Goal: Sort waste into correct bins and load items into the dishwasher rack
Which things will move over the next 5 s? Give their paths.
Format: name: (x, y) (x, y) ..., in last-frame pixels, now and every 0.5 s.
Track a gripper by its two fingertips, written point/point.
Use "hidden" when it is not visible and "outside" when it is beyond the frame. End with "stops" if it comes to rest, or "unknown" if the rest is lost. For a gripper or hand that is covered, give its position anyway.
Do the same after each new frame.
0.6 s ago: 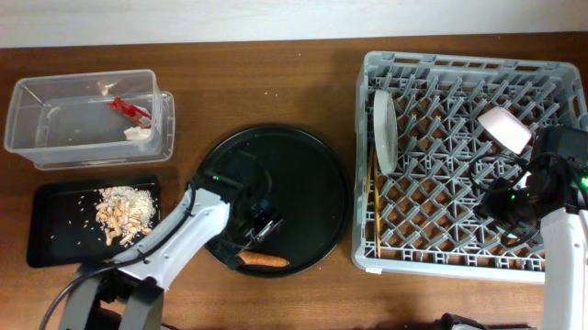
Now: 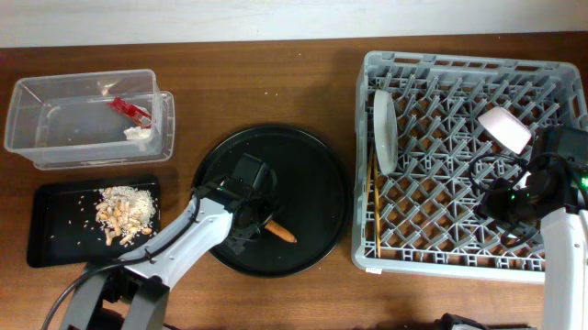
orange carrot: (276, 229) (283, 216) (288, 204) (288, 203) (277, 201) (195, 213) (109, 223) (102, 226) (100, 228) stops
round black tray: (272, 200) (271, 194) (271, 189) stops
robot's left gripper: (246, 239)/(275, 208) (275, 220)/(296, 200) (286, 212)/(292, 206) (279, 208)/(291, 195) (272, 195)/(279, 187) (198, 207)/(205, 200) (84, 228)/(86, 219) (89, 203)/(109, 179) (152, 192)/(201, 187) (141, 221)/(195, 220) (142, 223)/(196, 222)
robot's right gripper: (483, 211)/(511, 227) (481, 210)/(509, 226) (481, 210)/(509, 226) (481, 210)/(509, 226) (480, 210)/(508, 226) (480, 210)/(508, 226) (480, 210)/(508, 226) (456, 183)/(490, 201) (427, 181)/(473, 188) (446, 195)/(499, 200) (411, 196)/(461, 189)

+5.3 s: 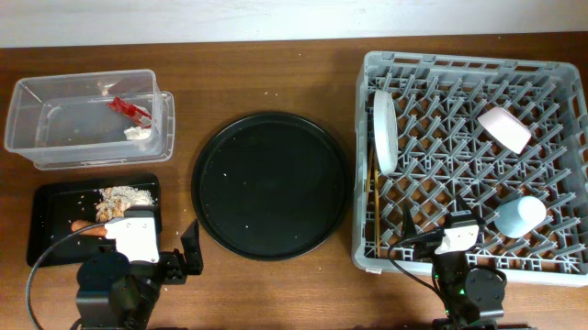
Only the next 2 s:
robot's left gripper: (142, 223)/(196, 222) (143, 225)/(197, 224) (152, 208)/(203, 209) stops

